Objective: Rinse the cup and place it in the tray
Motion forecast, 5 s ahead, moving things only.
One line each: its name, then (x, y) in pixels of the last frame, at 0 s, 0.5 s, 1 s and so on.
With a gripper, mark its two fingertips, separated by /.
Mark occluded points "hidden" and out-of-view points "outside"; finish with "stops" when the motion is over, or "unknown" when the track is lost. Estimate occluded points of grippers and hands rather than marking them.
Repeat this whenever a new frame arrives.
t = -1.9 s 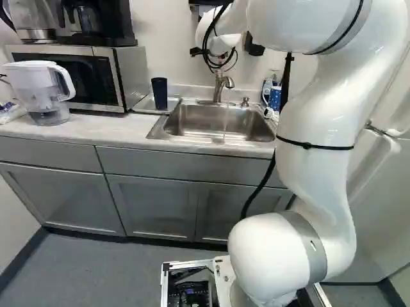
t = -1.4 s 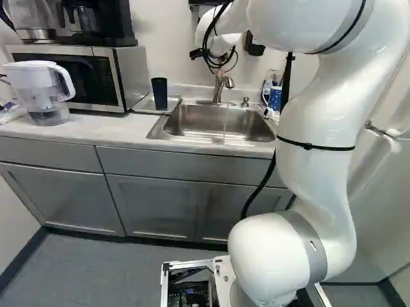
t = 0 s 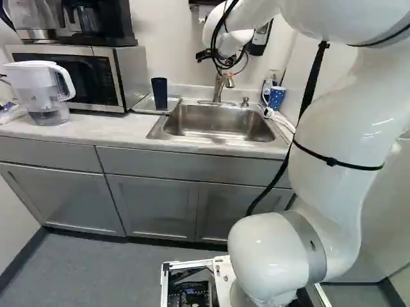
black gripper with orange fingertips: (199, 62)/(229, 65) (204, 63)/(235, 67) (211, 71)/(242, 74) (212, 87)/(243, 89) (213, 100)/(243, 102) (213, 105)/(243, 107) stops

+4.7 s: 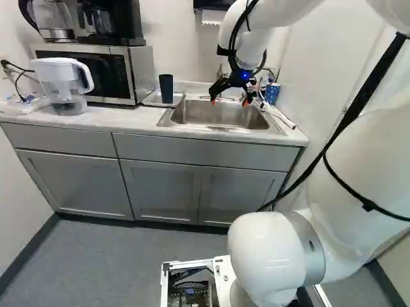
black gripper with orange fingertips: (213, 105)/(243, 107) (213, 105)/(243, 107) (213, 105)/(243, 107) (213, 105)/(243, 107) (213, 105)/(243, 107) (213, 106)/(243, 107) (213, 106)/(243, 107) (213, 108)/(243, 109) (211, 112)/(242, 113) (210, 116)/(240, 118) (214, 106)/(244, 108)

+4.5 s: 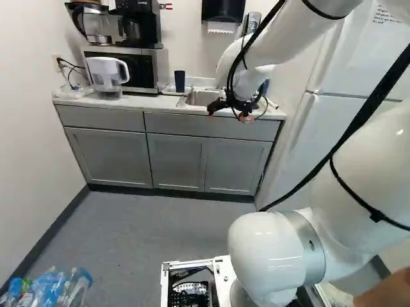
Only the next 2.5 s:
black gripper with orange fingertips: (210, 116)/(240, 118) (214, 106)/(244, 108) (218, 99)/(247, 102) (218, 107)/(248, 110) (219, 114)/(249, 117) (220, 118)/(250, 120)

